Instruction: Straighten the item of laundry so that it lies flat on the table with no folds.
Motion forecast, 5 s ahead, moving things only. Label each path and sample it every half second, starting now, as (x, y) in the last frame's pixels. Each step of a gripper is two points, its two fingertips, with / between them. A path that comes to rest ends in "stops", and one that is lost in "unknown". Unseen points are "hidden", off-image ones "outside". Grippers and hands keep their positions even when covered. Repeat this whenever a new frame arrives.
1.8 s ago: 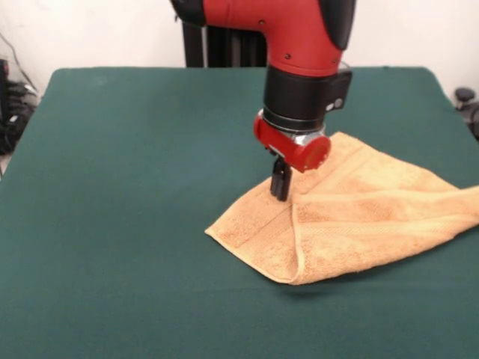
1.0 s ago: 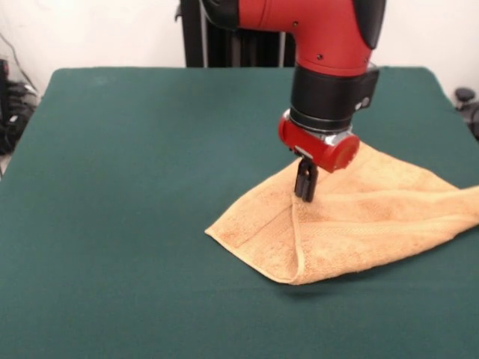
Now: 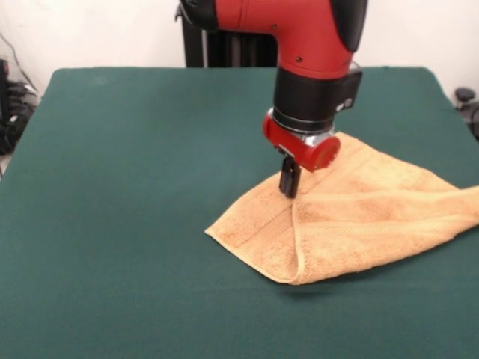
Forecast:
gripper: (287, 196)/(287, 196) (275, 187)/(275, 187) (280, 187)/(280, 187) (285, 187)/(285, 187) (294, 193)/(294, 193) (294, 194)/(294, 194) (294, 193)/(294, 193) (294, 193)/(294, 193) (294, 193)/(294, 193) (295, 193)/(295, 193) (306, 185)/(306, 185)

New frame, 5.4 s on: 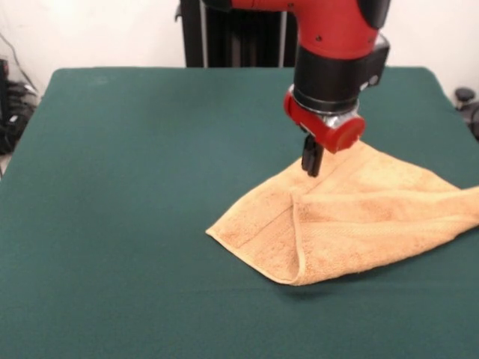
gripper: (305, 171)/(305, 171) (293, 170)/(293, 170) (296, 174)/(296, 174) (309, 182)/(309, 182) (314, 185)/(314, 185) (314, 185)/(314, 185) (313, 181)/(313, 181) (302, 168)/(302, 168) (305, 166)/(305, 166) (309, 170)/(309, 170) (308, 174)/(308, 174)

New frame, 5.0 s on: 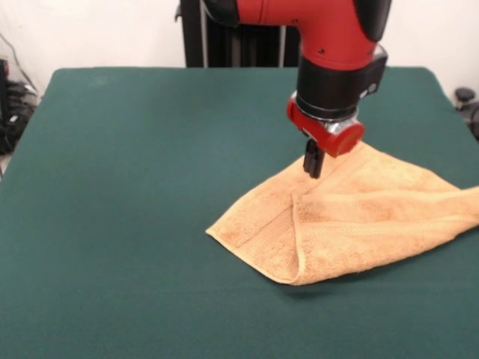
gripper: (308, 174)/(308, 174) (306, 177)/(306, 177) (302, 183)/(302, 183) (302, 182)/(302, 182) (299, 168)/(299, 168) (291, 141)/(291, 141) (294, 129)/(294, 129) (296, 123)/(296, 123) (296, 122)/(296, 122) (292, 134)/(292, 134) (285, 151)/(285, 151)

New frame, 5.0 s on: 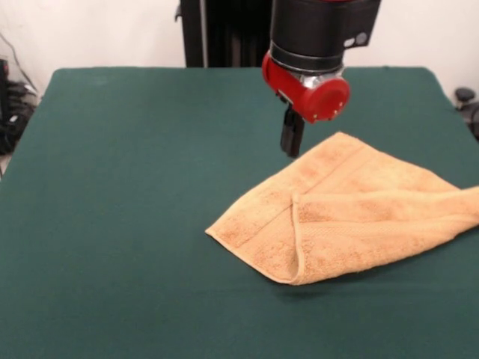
gripper: (286, 153)/(286, 153) (290, 179)/(290, 179) (293, 200)/(293, 200) (282, 201)/(282, 201) (269, 197)/(269, 197) (267, 194)/(267, 194) (270, 181)/(270, 181) (252, 171)/(252, 171) (241, 170)/(241, 170) (259, 171)/(259, 171) (290, 171)/(290, 171)

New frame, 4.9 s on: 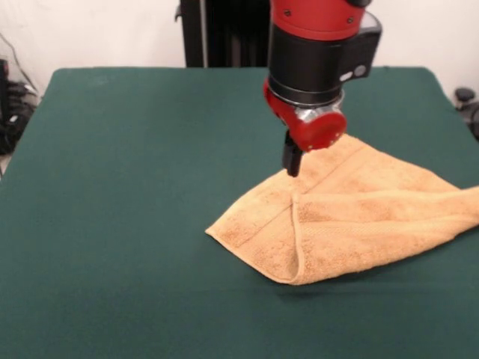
gripper: (287, 171)/(287, 171) (305, 174)/(305, 174) (309, 182)/(309, 182) (307, 183)/(307, 183) (309, 176)/(309, 176) (307, 171)/(307, 171) (309, 159)/(309, 159) (311, 132)/(311, 132) (285, 135)/(285, 135) (265, 138)/(265, 138) (254, 135)/(254, 135)

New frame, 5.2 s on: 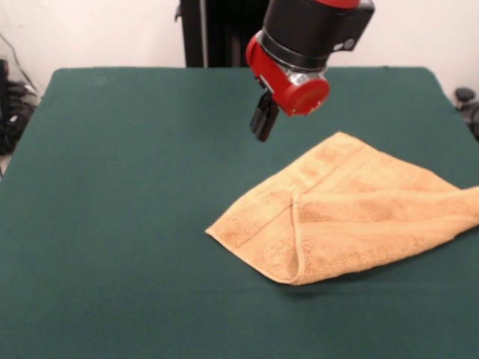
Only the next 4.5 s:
gripper: (253, 135)/(253, 135) (253, 135)/(253, 135) (254, 139)/(254, 139) (246, 151)/(244, 148) (252, 163)/(235, 142) (253, 177)/(239, 157) (248, 179)/(240, 159) (263, 182)/(258, 164) (274, 185)/(271, 168) (288, 188)/(283, 171)

